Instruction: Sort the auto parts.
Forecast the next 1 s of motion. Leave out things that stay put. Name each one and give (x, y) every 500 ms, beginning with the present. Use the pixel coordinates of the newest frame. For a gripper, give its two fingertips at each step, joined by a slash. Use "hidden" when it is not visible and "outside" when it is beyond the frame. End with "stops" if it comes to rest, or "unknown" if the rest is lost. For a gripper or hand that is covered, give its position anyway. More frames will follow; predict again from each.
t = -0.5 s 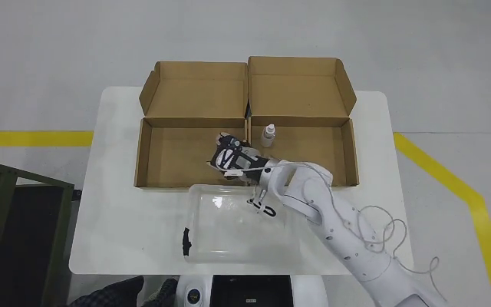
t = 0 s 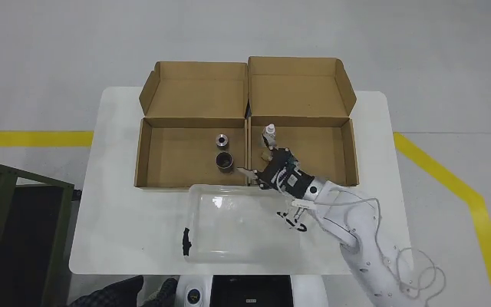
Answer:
robot's right gripper: (237, 171)/(263, 136) (292, 185)/(335, 150) (318, 191)/(366, 162)

